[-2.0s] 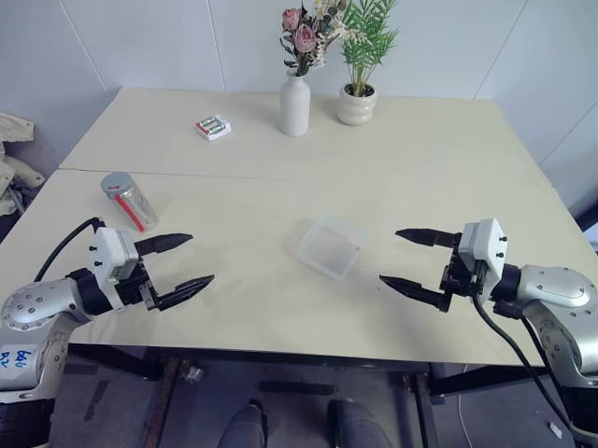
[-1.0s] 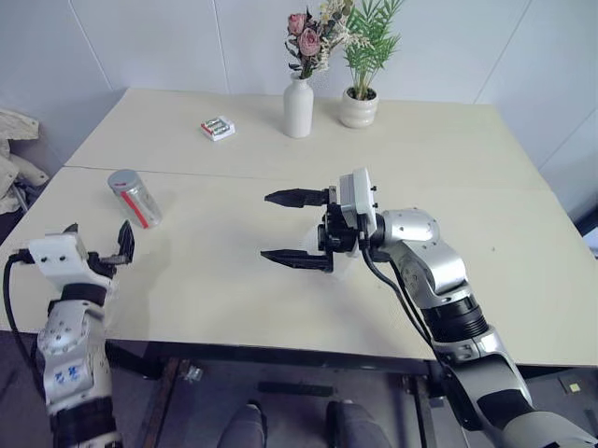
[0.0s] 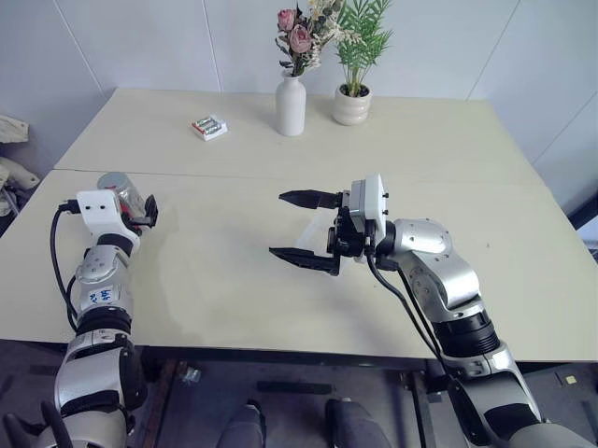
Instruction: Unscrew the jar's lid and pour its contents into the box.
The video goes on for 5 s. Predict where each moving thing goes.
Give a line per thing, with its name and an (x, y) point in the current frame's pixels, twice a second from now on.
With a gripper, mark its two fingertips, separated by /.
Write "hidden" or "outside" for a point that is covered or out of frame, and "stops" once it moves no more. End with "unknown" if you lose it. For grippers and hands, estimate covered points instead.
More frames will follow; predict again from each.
silver jar with red stripe: (127, 203) (131, 201) (176, 194) (254, 217) (287, 231) (289, 235) (290, 239) (294, 250) (297, 260) (294, 261) (290, 259)
grey jar lid with red mark: (113, 183) (120, 178) (168, 173) (249, 191) (286, 206) (288, 210) (290, 214) (295, 225) (300, 237) (296, 238) (291, 235)
left gripper: (105, 197)/(152, 194) (111, 194)/(141, 190) (159, 186)/(189, 188) (241, 200)/(260, 221) (279, 211)/(294, 238) (283, 215)/(298, 240) (286, 218)/(302, 243) (292, 228)/(305, 256) (297, 238)/(309, 269) (294, 239)/(306, 269) (289, 238)/(301, 267)
right gripper: (278, 196)/(268, 249) (281, 193)/(269, 245) (291, 190)/(276, 241) (289, 181)/(266, 226) (288, 183)/(261, 221) (289, 190)/(267, 220) (290, 196)/(273, 222) (290, 207)/(282, 237) (290, 217)/(292, 252) (286, 210)/(290, 256) (283, 196)/(284, 249)

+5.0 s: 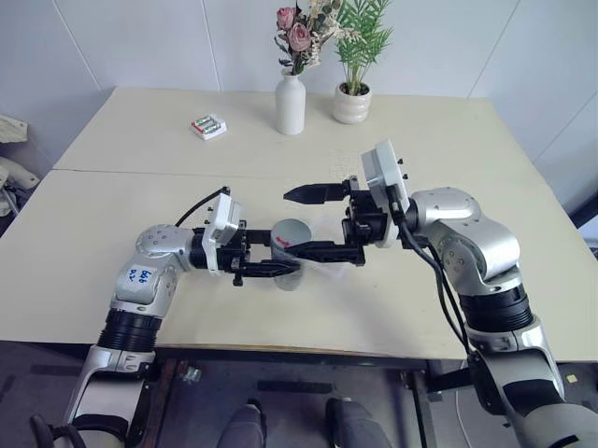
right gripper: (283, 196)/(284, 249) (263, 208)/(261, 261) (273, 207)/(268, 253) (297, 203)/(290, 245) (334, 198)/(325, 235) (321, 201)/(313, 241) (285, 206)/(277, 248) (278, 205)/(267, 246) (299, 206)/(290, 246) (363, 190)/(347, 218) (317, 196)/(302, 232)

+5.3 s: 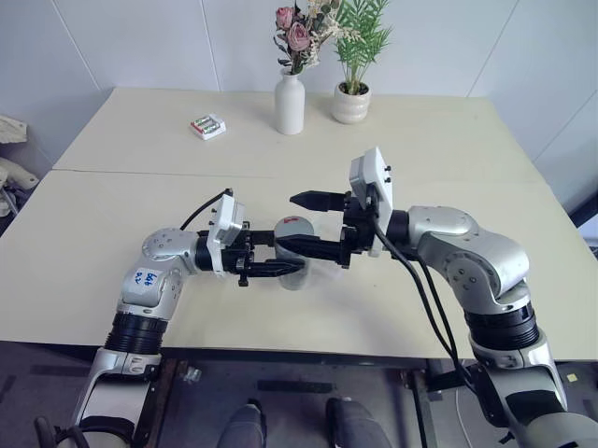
grey jar lid with red mark: (293, 231) (293, 231) (293, 231) (293, 231) (294, 231) (294, 231) (294, 231) (294, 231) (294, 231) (294, 231) (296, 196)
right gripper: (289, 199)/(275, 240) (282, 202)/(267, 242) (282, 203)/(267, 243) (295, 204)/(281, 245) (302, 206)/(288, 245) (308, 207)/(295, 245) (307, 206)/(298, 246) (296, 207)/(290, 250) (283, 212)/(277, 253) (280, 216)/(273, 250) (280, 182)/(273, 207)

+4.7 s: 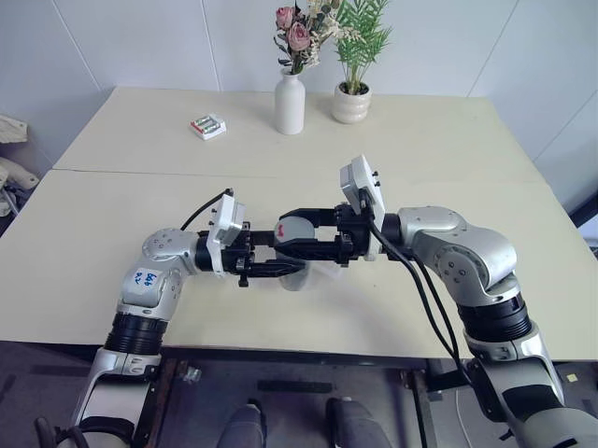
silver jar with red stripe: (293, 259) (292, 262) (285, 259) (286, 252) (278, 245) (271, 212) (288, 171) (337, 173) (344, 172) (318, 164) (225, 160)
grey jar lid with red mark: (294, 231) (297, 173) (423, 185) (423, 236) (418, 237) (420, 239) (428, 242) (428, 240) (428, 239) (427, 240) hidden
left gripper: (293, 238)/(306, 266) (294, 244)/(306, 273) (286, 243)/(297, 271) (287, 236)/(299, 262) (279, 230)/(292, 253) (269, 198)/(283, 218) (286, 154)/(296, 174) (340, 169)/(352, 177) (349, 173)/(360, 178) (322, 164)/(335, 163) (213, 153)/(240, 155)
right gripper: (278, 217)/(273, 246) (280, 159)/(273, 181) (417, 174)/(399, 189) (422, 226)/(405, 233) (435, 214)/(406, 226) (383, 222)/(371, 263) (381, 228)/(367, 266) (384, 222)/(365, 256) (385, 219)/(363, 249) (380, 214)/(359, 245) (356, 194)/(339, 235)

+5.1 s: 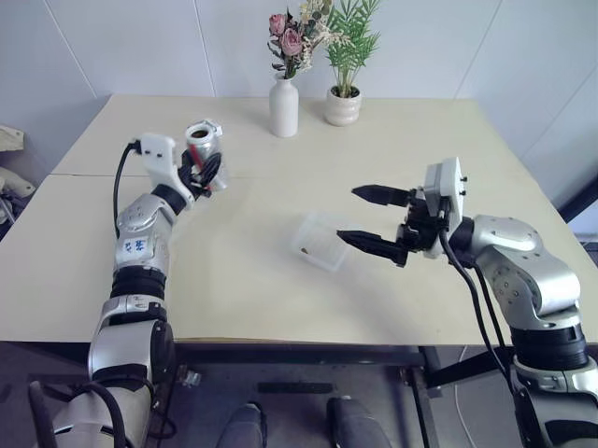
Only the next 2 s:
silver jar with red stripe: (206, 159) (158, 194) (146, 203) (145, 203) (139, 206)
left gripper: (192, 150)/(221, 153) (140, 189)/(170, 185) (120, 199)/(160, 196) (116, 221)/(159, 228) (172, 224)/(197, 260)
right gripper: (351, 190)/(335, 232) (324, 192)/(314, 239) (323, 196)/(313, 243) (328, 205)/(320, 251) (358, 218)/(351, 265)

